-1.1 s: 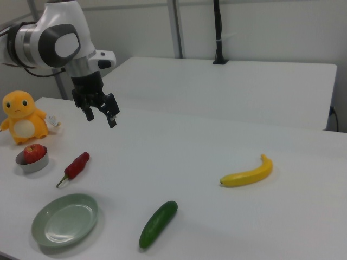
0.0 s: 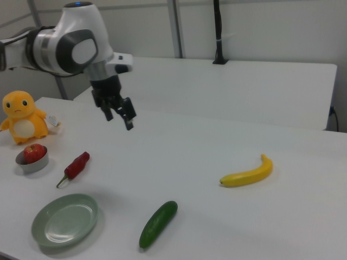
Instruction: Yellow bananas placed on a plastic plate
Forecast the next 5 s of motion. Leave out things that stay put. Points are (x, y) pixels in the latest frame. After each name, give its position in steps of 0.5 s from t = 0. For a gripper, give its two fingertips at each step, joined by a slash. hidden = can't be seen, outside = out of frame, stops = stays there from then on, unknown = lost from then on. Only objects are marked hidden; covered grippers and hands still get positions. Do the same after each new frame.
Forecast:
yellow banana: (250, 175) (250, 175) (250, 175) (250, 175) (250, 175) (250, 175) (251, 175) (251, 174) (251, 173) (213, 164) (169, 153)
gripper: (130, 129)/(112, 121) (170, 140)/(155, 128) (199, 164)/(186, 150) (221, 175)/(213, 156) (230, 182)/(223, 162) (239, 191)/(232, 170) (245, 190)/(237, 170) (246, 189)/(240, 173) (245, 185)/(242, 178) (241, 165)/(238, 158) (187, 149)/(183, 144)

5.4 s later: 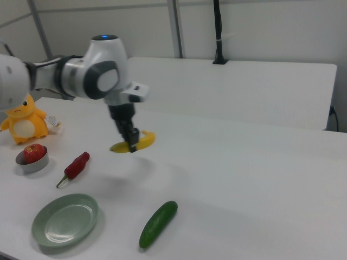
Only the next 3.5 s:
yellow banana: (136, 144) (88, 166) (59, 184) (57, 194) (66, 202) (74, 209) (79, 213) (79, 213)
gripper: (135, 152)/(131, 148) (84, 171)/(77, 169) (63, 192)/(54, 191) (63, 200)/(52, 199) (72, 197)/(45, 195) (90, 165)/(62, 163) (126, 136)/(103, 130) (135, 132)/(115, 124)

